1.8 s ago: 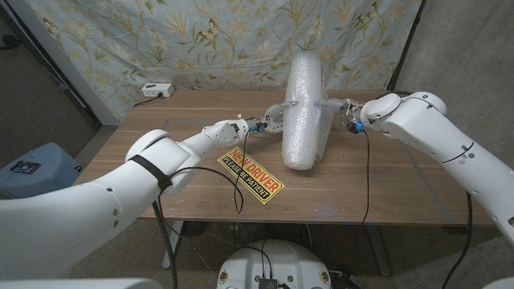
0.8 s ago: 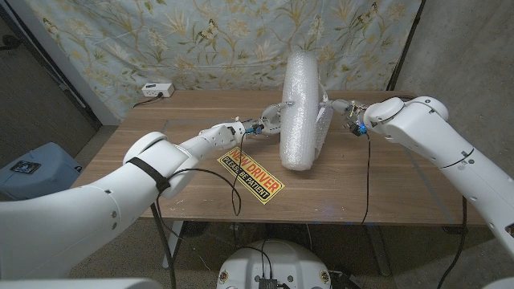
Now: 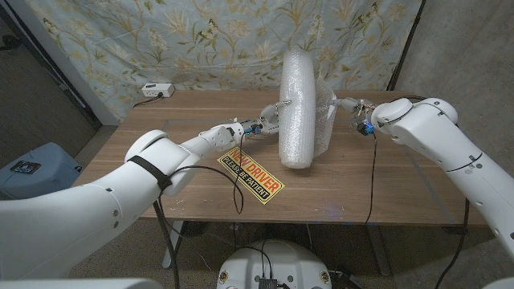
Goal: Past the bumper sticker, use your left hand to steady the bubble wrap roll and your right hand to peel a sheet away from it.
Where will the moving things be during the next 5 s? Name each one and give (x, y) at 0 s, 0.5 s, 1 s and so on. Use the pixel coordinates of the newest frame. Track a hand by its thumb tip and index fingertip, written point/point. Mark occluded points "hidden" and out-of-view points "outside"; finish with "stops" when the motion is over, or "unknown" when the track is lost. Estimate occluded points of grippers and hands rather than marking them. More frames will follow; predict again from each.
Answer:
right hand: (331, 102)/(329, 112) (331, 102)/(331, 109) (327, 100)/(328, 107) (323, 95)/(323, 103) (318, 93)/(320, 102) (314, 94)/(318, 103) (312, 96)/(317, 105) (312, 98)/(317, 107) (315, 99)/(319, 108) (321, 101)/(324, 110) (328, 104)/(330, 112)

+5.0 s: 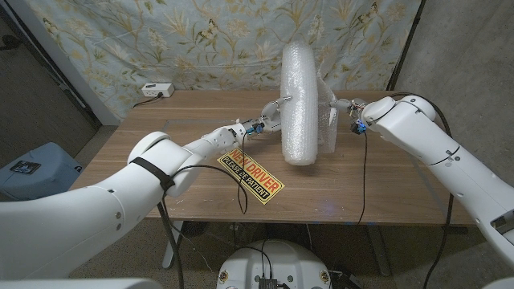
bubble wrap roll: (301, 105) (304, 104) (306, 107) (307, 107) (307, 109) (308, 111) (308, 111) (306, 111) (306, 112) (306, 113) (309, 115)
right hand: (328, 104)/(330, 112) (334, 104)/(337, 113) (336, 108)/(341, 119) (333, 112)/(338, 119) (336, 114)/(340, 120) (339, 115)/(342, 120) (338, 115)/(341, 120) (339, 114)/(341, 119) (342, 111)/(345, 117) (347, 111)/(349, 116) (352, 110)/(353, 116)

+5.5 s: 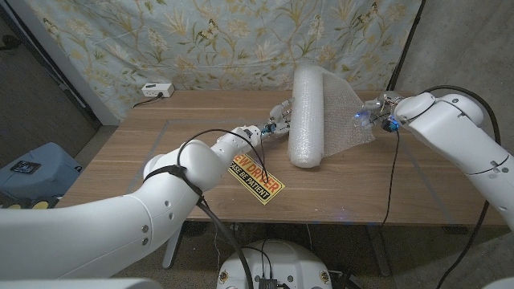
bubble wrap roll: (311, 116) (313, 116) (315, 118) (318, 116) (320, 116) (320, 117) (317, 118) (318, 119) (321, 120) stops
yellow and black bumper sticker: (251, 175) (256, 181) (259, 184) (258, 183) (258, 182) (258, 183) (259, 184) (261, 186) (263, 188) stops
left hand: (295, 99)/(304, 114) (298, 100)/(306, 115) (301, 101)/(307, 115) (298, 98)/(306, 111) (297, 97)/(305, 108) (298, 98)/(306, 110) (299, 101)/(307, 114) (301, 101)/(309, 115) (303, 102)/(311, 116) stops
right hand: (355, 110)/(357, 116) (356, 108)/(358, 115) (355, 106)/(357, 113) (351, 104)/(354, 110) (349, 102)/(351, 108) (348, 98)/(351, 105) (349, 93)/(352, 100) (350, 89)/(352, 96) (350, 85)/(352, 93) stops

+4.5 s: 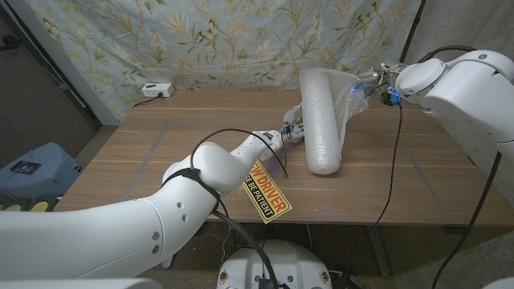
right hand: (351, 82)/(353, 89) (350, 82)/(351, 90) (352, 78)/(354, 85) (357, 74)/(358, 80) (361, 71)/(362, 78) (364, 72)/(366, 78) (370, 70)/(372, 77) (377, 68)/(379, 75) (381, 63)/(382, 71) (385, 59)/(387, 66) (390, 55)/(391, 62)

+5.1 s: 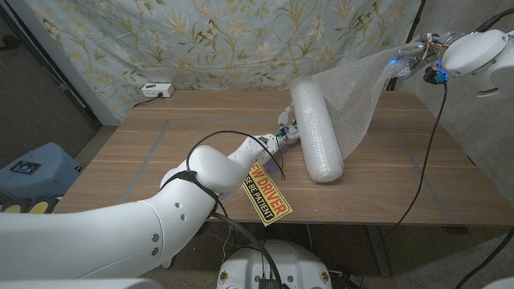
bubble wrap roll: (324, 124) (323, 125) (318, 125) (309, 127) (303, 128) (296, 128) (290, 128) (287, 128) stops
left hand: (296, 102)/(307, 117) (291, 102)/(303, 117) (287, 101)/(299, 118) (283, 104)/(292, 120) (277, 105)/(286, 122) (270, 105)/(279, 123) (263, 105)/(273, 123) (259, 104)/(270, 123) stops
right hand: (390, 55)/(392, 62) (393, 52)/(394, 59) (390, 52)/(392, 60) (396, 53)/(398, 61) (398, 56)/(400, 64) (393, 64)/(395, 71) (384, 72)/(387, 79) (379, 78)/(382, 85) (374, 83)/(376, 91) (375, 89)/(375, 97) (373, 92)/(375, 100)

